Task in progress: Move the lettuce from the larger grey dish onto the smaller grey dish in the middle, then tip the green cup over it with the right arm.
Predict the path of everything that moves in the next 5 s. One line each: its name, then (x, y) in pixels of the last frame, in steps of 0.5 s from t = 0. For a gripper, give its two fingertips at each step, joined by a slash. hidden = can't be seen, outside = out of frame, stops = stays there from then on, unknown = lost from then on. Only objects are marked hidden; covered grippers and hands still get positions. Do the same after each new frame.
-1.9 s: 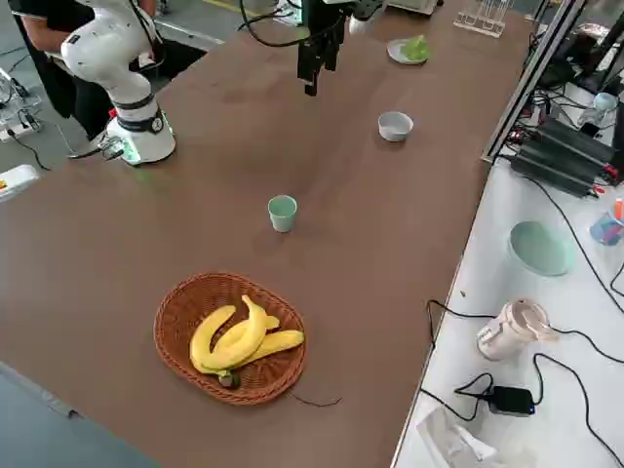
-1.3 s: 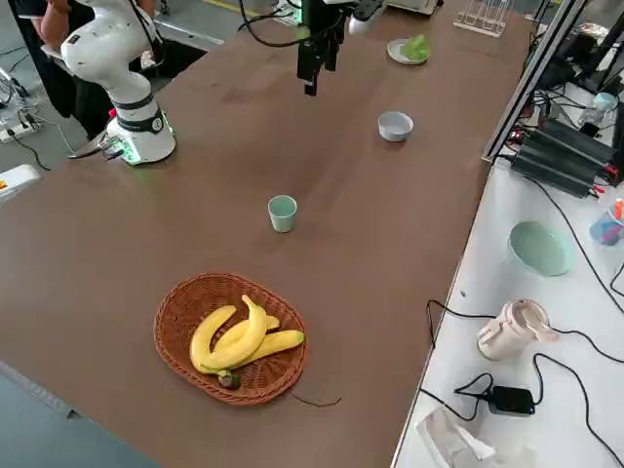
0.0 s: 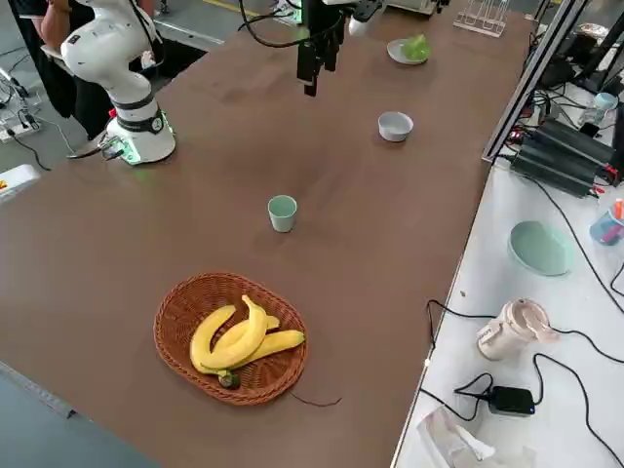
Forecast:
green lettuce leaf: (415, 49) (415, 49) (415, 49) (415, 49) (412, 54) (408, 60) (404, 66) (402, 84) (401, 103) (400, 117) (402, 120)
robot's left gripper: (438, 10)/outside (428, 32)/(424, 21) (423, 47)/(419, 38) (421, 44)/(420, 42) (426, 30)/(426, 29) (431, 18)/(430, 17) (410, 55)/(409, 54) (409, 81)/(408, 81) (408, 103)/(407, 103) (408, 104)/(403, 103) (414, 97)/(401, 94)
robot's right gripper: (312, 93)/(329, 70) (313, 100)/(326, 75) (316, 127)/(318, 96) (315, 170)/(303, 135) (308, 204)/(283, 177) (300, 212)/(271, 193) (292, 232)/(265, 216) (289, 244)/(263, 228) (294, 243)/(269, 227) (296, 238)/(270, 223) (295, 231)/(269, 216)

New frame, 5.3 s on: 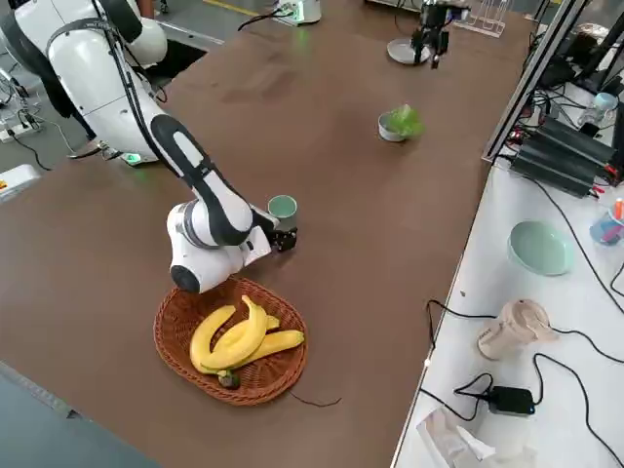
green cup: (282, 213) (285, 212) (288, 211) (296, 208) (321, 195) (347, 182) (369, 168) (378, 148) (388, 129) (392, 114) (390, 107)
robot's left gripper: (434, 66)/(417, 62) (465, 16)/(446, 12) outside outside outside outside outside outside stops
robot's right gripper: (296, 229)/(270, 215) (298, 226)/(272, 212) (301, 224)/(275, 211) (301, 220)/(283, 211) (318, 211)/(300, 201) (345, 201)/(328, 188) (374, 181)/(359, 166) (396, 147)/(384, 131) (396, 130)/(387, 114) (392, 117)/(385, 100) (388, 115)/(383, 98)

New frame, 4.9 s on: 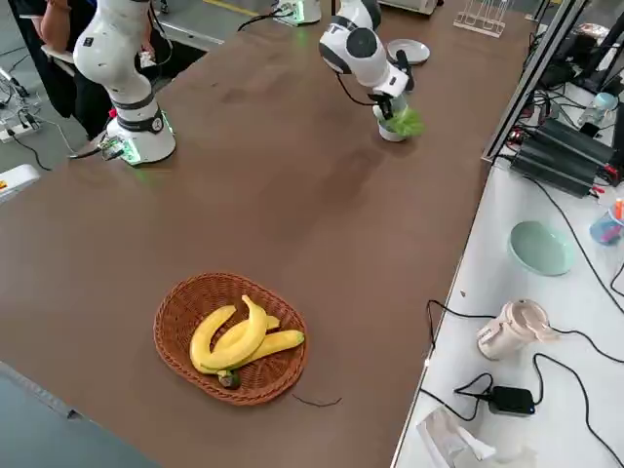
robot's right gripper: (389, 115)/(384, 97) (386, 115)/(384, 97) (385, 115)/(385, 96) (385, 115)/(387, 96) (384, 112)/(387, 93) (381, 109)/(387, 91) (382, 108)/(388, 89) (380, 109)/(386, 91) (379, 109)/(385, 91) (376, 107)/(383, 90) (375, 104)/(384, 88)

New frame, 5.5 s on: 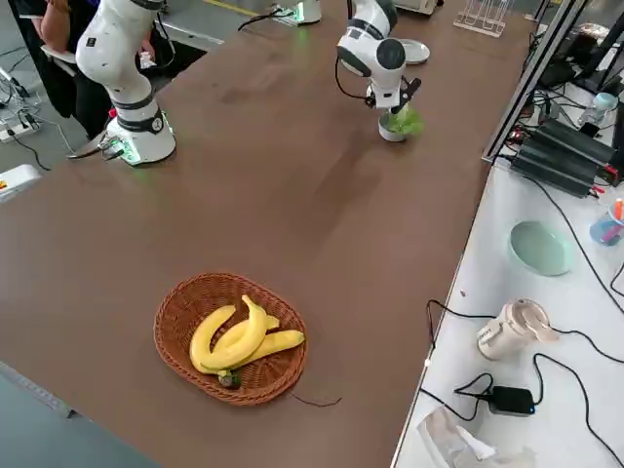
green cup: (384, 98) (386, 98) (388, 105) (390, 114) (388, 123) (374, 131) (360, 139) (336, 160) (312, 180) (296, 194) (290, 201)
robot's right gripper: (374, 101)/(385, 86) (375, 98)/(389, 84) (376, 97)/(390, 83) (382, 117)/(382, 98) (391, 132)/(381, 115) (379, 146)/(365, 133) (360, 160)/(341, 151) (343, 170)/(324, 162) (319, 191)/(300, 182) (303, 203)/(284, 195) (300, 210)/(282, 202)

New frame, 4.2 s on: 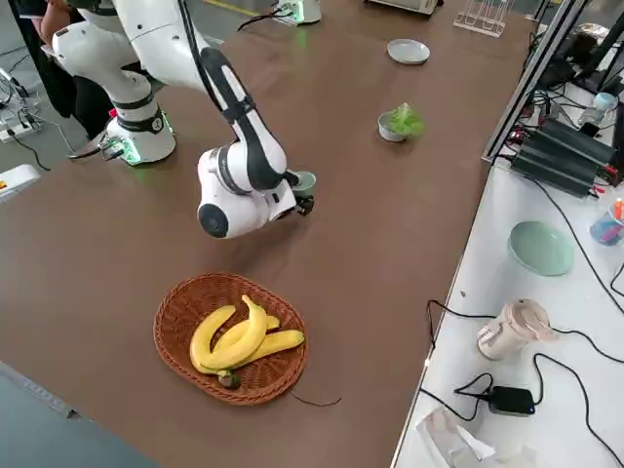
green cup: (302, 188) (292, 197) (290, 202) (289, 207) (288, 210) stops
robot's right gripper: (311, 198)/(292, 190) (301, 206)/(282, 198) (300, 211)/(281, 203) (301, 215)/(275, 203) (301, 220)/(275, 207) (312, 232)/(288, 211) (359, 209)/(349, 179) (359, 176)/(368, 146) (356, 145)/(367, 114) (348, 118)/(359, 92) (329, 95)/(343, 70)

